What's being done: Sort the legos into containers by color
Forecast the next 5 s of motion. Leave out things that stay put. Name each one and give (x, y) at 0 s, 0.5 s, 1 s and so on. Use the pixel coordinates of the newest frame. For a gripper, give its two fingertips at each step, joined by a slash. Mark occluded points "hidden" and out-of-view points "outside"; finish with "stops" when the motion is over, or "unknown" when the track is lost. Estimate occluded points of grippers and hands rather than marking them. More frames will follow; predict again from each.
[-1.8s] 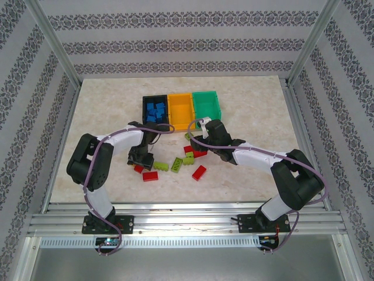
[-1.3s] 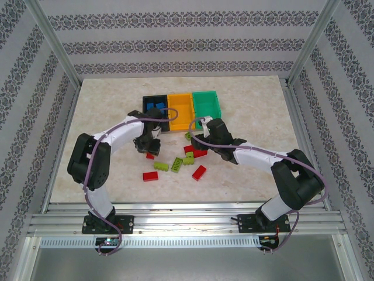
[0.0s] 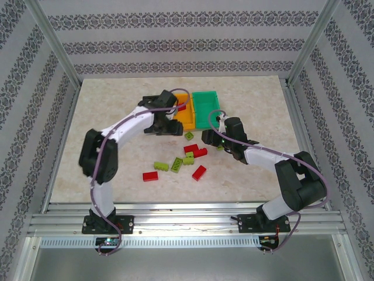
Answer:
red lego brick: (150, 176) (150, 176) (150, 176) (150, 176) (150, 176) (150, 176) hidden hidden hidden hidden (183, 115)
robot's left gripper: (168, 133)/(179, 134) (148, 166)/(159, 166) (141, 179)/(155, 176) (142, 179)/(158, 177) (142, 179)/(159, 178) (144, 179)/(160, 179) (145, 179)/(158, 178) (153, 156)/(166, 157) (175, 112)/(187, 115) (170, 109)/(183, 111) (173, 111)/(188, 114)

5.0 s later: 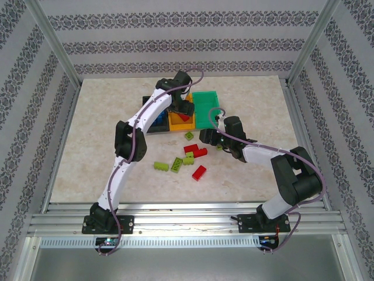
red lego brick: (200, 153) (200, 153) (200, 153) (200, 153) (200, 153) (199, 154) (197, 143) (193, 124) (190, 105) hidden hidden
robot's left gripper: (173, 111)/(188, 114) (179, 128)/(193, 132) (187, 144)/(200, 148) (197, 145)/(208, 153) (200, 146)/(207, 154) (199, 147)/(205, 153) (201, 150)/(204, 154) (199, 140)/(202, 143) (191, 92)/(195, 94) (180, 103)/(184, 104) (171, 115)/(182, 118)
robot's right gripper: (200, 134)/(208, 134) (201, 134)/(209, 135) (206, 134)/(214, 135) (219, 130)/(226, 134) (222, 130)/(229, 134) (222, 129)/(228, 134) (221, 129)/(227, 134) (222, 123)/(227, 127) (221, 127)/(227, 132) stops

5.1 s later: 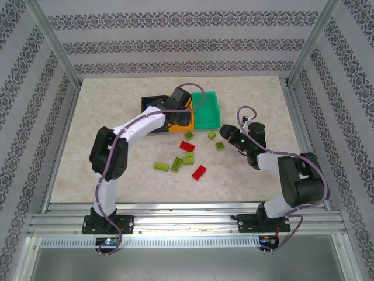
red lego brick: (187, 146) (187, 146) (187, 146) hidden (187, 146) (187, 146) hidden hidden hidden hidden (181, 120)
robot's left gripper: (173, 117)/(184, 119) (178, 141)/(190, 145) (178, 143)/(194, 147) (177, 143)/(194, 151) (178, 143)/(193, 152) (180, 145)/(191, 152) (179, 143)/(190, 150) (182, 132)/(193, 138) (179, 110)/(191, 112) (179, 106)/(192, 109) (172, 109)/(189, 114)

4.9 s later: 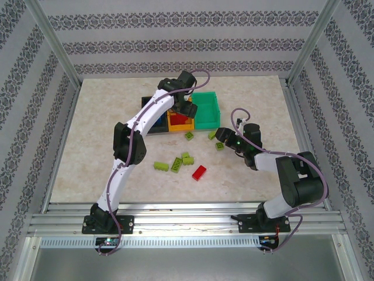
red lego brick: (199, 173) (199, 173) (199, 173) (199, 173) hidden hidden hidden hidden hidden (182, 100) (183, 104)
robot's left gripper: (173, 109)/(189, 114) (166, 116)/(183, 122) (147, 126)/(165, 131) (149, 129)/(166, 133) (153, 126)/(168, 129) (158, 130)/(173, 133) (158, 130)/(173, 132) (157, 129)/(172, 132) (151, 128)/(166, 130) stops
robot's right gripper: (216, 131)/(222, 135) (214, 131)/(221, 135) (198, 140)/(207, 141) (200, 169)/(211, 168) (193, 176)/(207, 175) (193, 175)/(207, 172) (196, 172)/(202, 171) (196, 163)/(202, 161) (185, 126)/(192, 125) (181, 105)/(187, 104) (179, 105)/(189, 104)

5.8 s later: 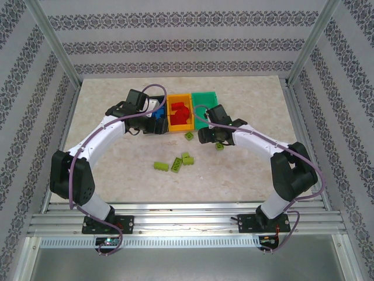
robot's right gripper: (202, 136)/(214, 134) (207, 136)/(219, 135) (206, 136)/(217, 135) (207, 138)/(217, 136) (208, 138)/(214, 136) (202, 113)/(209, 112) (201, 115)/(211, 113) (209, 135)/(220, 133) (215, 147)/(227, 146) (216, 149)/(227, 148) (215, 147)/(224, 145)

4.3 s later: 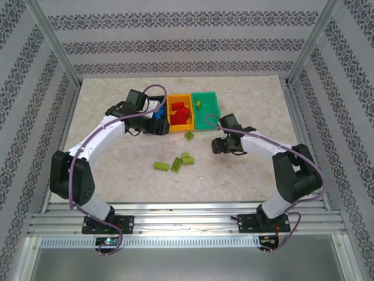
robot's right gripper: (216, 148)/(227, 147) (214, 146)/(225, 145) (216, 146)/(223, 145) (210, 129)/(217, 128) (201, 106)/(208, 105) (200, 111)/(211, 109) (196, 126)/(206, 122) (189, 135)/(199, 131) (186, 138)/(197, 134) (184, 137)/(194, 133) (184, 138)/(193, 134)

